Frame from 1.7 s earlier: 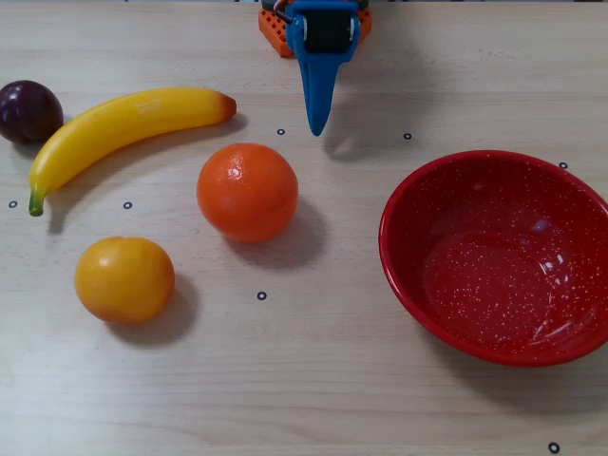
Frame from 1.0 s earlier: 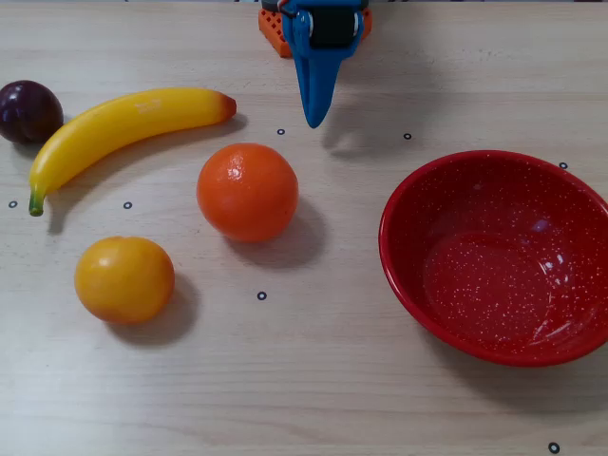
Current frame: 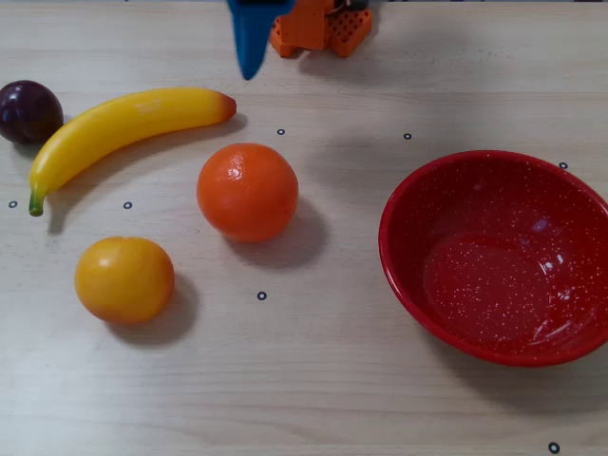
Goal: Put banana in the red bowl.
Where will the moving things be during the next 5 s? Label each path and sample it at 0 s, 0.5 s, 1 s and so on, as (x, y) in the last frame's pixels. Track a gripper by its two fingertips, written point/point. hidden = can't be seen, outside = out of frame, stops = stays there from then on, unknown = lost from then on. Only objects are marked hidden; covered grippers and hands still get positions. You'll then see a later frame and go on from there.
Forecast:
yellow banana: (122, 126) (122, 126) (122, 126) (122, 126) (122, 126) (122, 126) (119, 124) (116, 120) (111, 110) (106, 100) (157, 101)
blue robot gripper: (246, 78)/(249, 79) (181, 72)/(183, 73) (120, 83)/(124, 85) (118, 74)/(141, 102) (117, 82)/(148, 121) (114, 99)/(149, 142) (114, 106)/(142, 149) (112, 108)/(133, 150) (105, 102)/(129, 142) (99, 95)/(125, 134) (142, 93)/(178, 138)

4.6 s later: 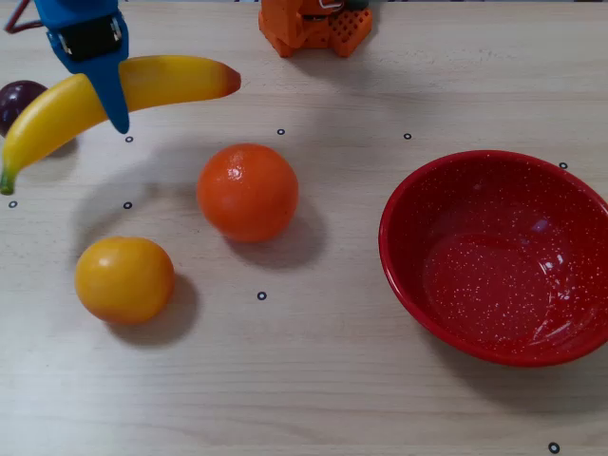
yellow banana: (105, 98) (170, 102) (241, 104) (341, 104) (441, 103) (471, 139) (483, 184) (495, 228) (503, 239) (493, 231) (500, 231)
blue robot gripper: (98, 94)/(124, 132) (153, 93)/(191, 139) (216, 93)/(265, 143) (307, 95)/(367, 136) (399, 97)/(469, 129) (425, 131)/(499, 158) (435, 173)/(510, 196) (445, 215)/(522, 234) (436, 237)/(541, 243) (443, 238)/(454, 238) (410, 189)/(422, 188)

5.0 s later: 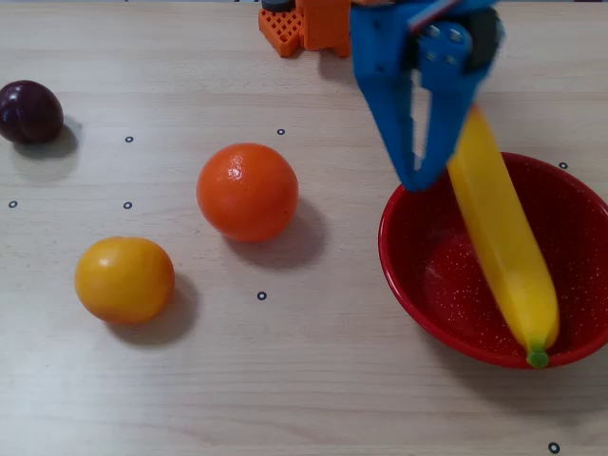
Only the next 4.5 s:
blue robot gripper: (410, 189)/(422, 188) (340, 103)/(346, 103) (306, 63)/(308, 63) (309, 76)/(309, 77) (311, 110)/(311, 112) (313, 130)/(312, 131) stops

